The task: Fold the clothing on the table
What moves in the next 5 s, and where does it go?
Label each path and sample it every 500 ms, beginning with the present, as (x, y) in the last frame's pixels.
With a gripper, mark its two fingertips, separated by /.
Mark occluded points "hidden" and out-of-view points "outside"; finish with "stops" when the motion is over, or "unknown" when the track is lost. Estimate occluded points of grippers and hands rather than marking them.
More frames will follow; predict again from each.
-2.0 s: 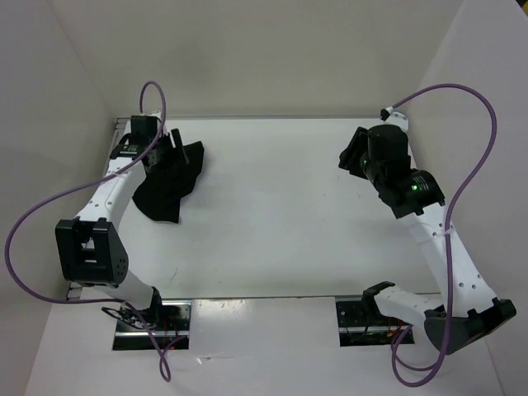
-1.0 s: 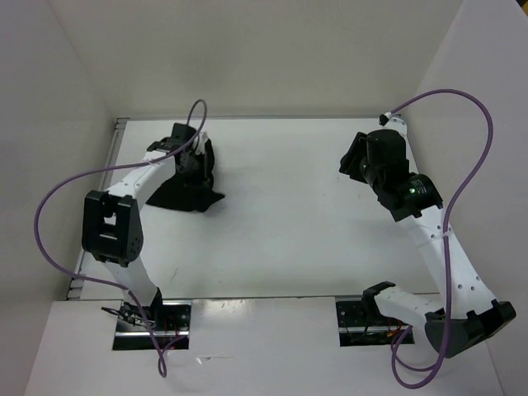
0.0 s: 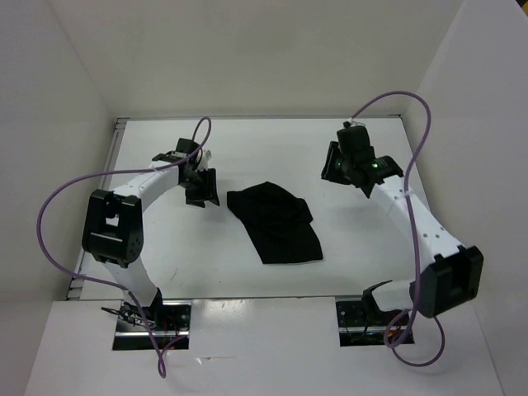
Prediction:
black skirt: (279, 223) (279, 223) (279, 223) (284, 207) (295, 178) (309, 194) (323, 210) (305, 206) (299, 205) (299, 205) (293, 217)
robot's left gripper: (206, 206)/(219, 204) (213, 203)/(225, 201) (213, 205)/(226, 203) (213, 205)/(226, 203) (213, 205)/(226, 203) (213, 210)/(225, 209) (216, 209)/(228, 207) (215, 208)/(228, 206) (224, 206)/(235, 204) (251, 213)/(262, 213) (233, 204)/(245, 202)
robot's right gripper: (324, 173)/(332, 175) (299, 198)/(305, 198) (294, 203)/(296, 203) (297, 168)/(297, 168) (308, 128)/(308, 128) (314, 144)/(314, 144) (342, 143)/(342, 143) (267, 163)/(271, 162) (275, 144)/(282, 143) (300, 207)/(300, 207) (292, 231)/(292, 231)

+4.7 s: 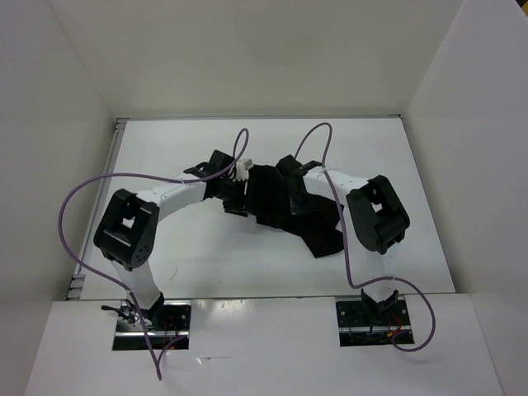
black skirt: (299, 205) (290, 225) (284, 238) (284, 238) (284, 238) (284, 239) (285, 240) (281, 229) (271, 203) (265, 185) (280, 192)
robot's left gripper: (248, 214)/(259, 214) (220, 195)/(232, 193) (216, 197)/(228, 194) (215, 200)/(227, 197) (215, 201)/(227, 198) (215, 203)/(227, 200) (215, 203)/(227, 200) (215, 203)/(227, 200) (214, 203)/(227, 200) (206, 199)/(219, 196) (204, 196)/(217, 192)
robot's right gripper: (303, 218)/(303, 218) (280, 254)/(280, 254) (255, 170)/(264, 167) (262, 176)/(267, 172) (258, 186)/(265, 180) (255, 188)/(261, 183) (264, 190)/(266, 188) (272, 176)/(272, 176) (289, 128)/(289, 128) (262, 130)/(262, 130) (321, 166)/(321, 166)

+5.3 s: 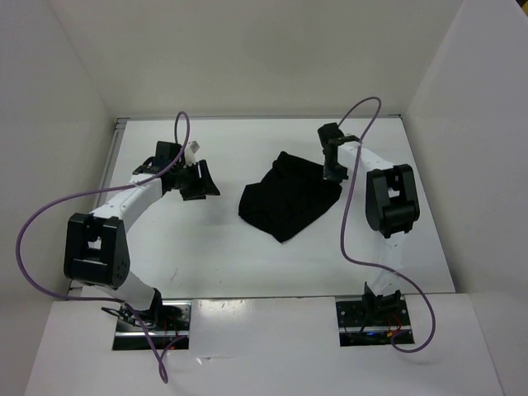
black skirt: (289, 196) (271, 198) (274, 178) (300, 211) (301, 209) (302, 208) (302, 208) (302, 208) (302, 207) (299, 199) (287, 179)
robot's left gripper: (206, 196)/(219, 193) (188, 190)/(201, 184) (183, 188)/(197, 182) (196, 188)/(206, 184) (258, 192)/(268, 200) (289, 202)/(295, 217) (300, 209)/(306, 223) (302, 217)/(306, 229) (304, 215)/(304, 215) (281, 165)/(281, 165) (249, 147)/(249, 147)
robot's right gripper: (335, 183)/(335, 183) (270, 158)/(270, 158) (322, 125)/(322, 125) (333, 171)/(333, 171) (331, 163)/(331, 163) (332, 158)/(332, 158) (332, 160)/(332, 160) (332, 161)/(332, 161) (331, 160)/(331, 160) (337, 152)/(337, 152) (344, 143)/(344, 143)

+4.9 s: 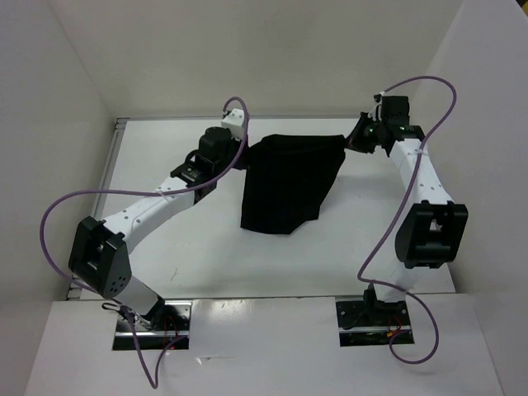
black skirt: (288, 181) (279, 179) (267, 213) (261, 209) (253, 200) (253, 200) (255, 203) (259, 212) (264, 221) (268, 229) (268, 229)
robot's left gripper: (250, 149)/(250, 149) (227, 155)/(227, 155) (232, 149)/(232, 149) (224, 160)/(225, 160) (216, 154)/(221, 152) (228, 186)/(228, 186) (231, 223)/(231, 223) (248, 241)/(248, 241) (236, 212)/(242, 213) (221, 166)/(236, 165) (225, 173)/(236, 171)
robot's right gripper: (343, 144)/(343, 144) (336, 153)/(336, 153) (319, 163)/(319, 163) (315, 171)/(315, 171) (309, 152)/(309, 153) (276, 198)/(276, 198) (284, 224)/(284, 224) (294, 245)/(294, 245) (301, 186)/(307, 187) (310, 163)/(320, 165) (314, 165)/(323, 167)

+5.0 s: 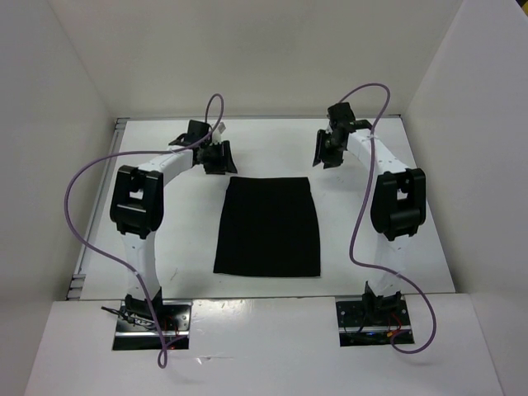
black skirt: (268, 229) (268, 229) (268, 229) (270, 226) (275, 205) (278, 205) (282, 204) (283, 213) (287, 220) (291, 226) (297, 226)
robot's left gripper: (226, 173)/(236, 171) (228, 180)/(235, 179) (236, 180)/(236, 180) (236, 180)/(236, 180) (240, 153)/(240, 153) (234, 170)/(234, 170) (238, 181)/(238, 181) (236, 197)/(236, 197) (240, 219)/(240, 219) (249, 246)/(249, 246) (240, 257)/(246, 257)
robot's right gripper: (314, 165)/(323, 167) (312, 167)/(320, 169) (308, 176)/(315, 178) (307, 184)/(308, 184) (307, 148)/(307, 148) (314, 165)/(314, 165) (323, 163)/(323, 163) (329, 190)/(329, 190) (333, 196)/(333, 196) (332, 208)/(332, 208) (330, 216)/(335, 216)

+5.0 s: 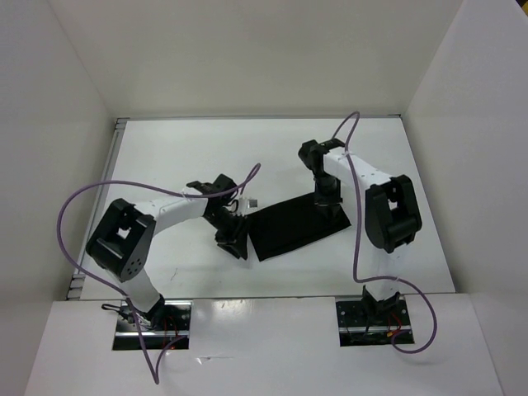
black skirt: (297, 226) (295, 225) (295, 225) (276, 220) stops
robot's left gripper: (240, 257)/(246, 257) (263, 210)/(267, 210) (261, 220)/(261, 220) (239, 188)/(239, 188) (248, 184)/(253, 184) (229, 218)/(236, 219) (227, 231)/(236, 231) (233, 235)/(233, 235) stops
robot's right gripper: (330, 216)/(335, 216) (331, 197)/(334, 197) (323, 207)/(323, 207) (305, 213)/(305, 213) (313, 192)/(318, 192) (322, 208)/(328, 209) (324, 219)/(332, 220) (322, 227)/(330, 229) (311, 231)/(318, 233) (309, 238)/(316, 240) (312, 231)/(312, 231)

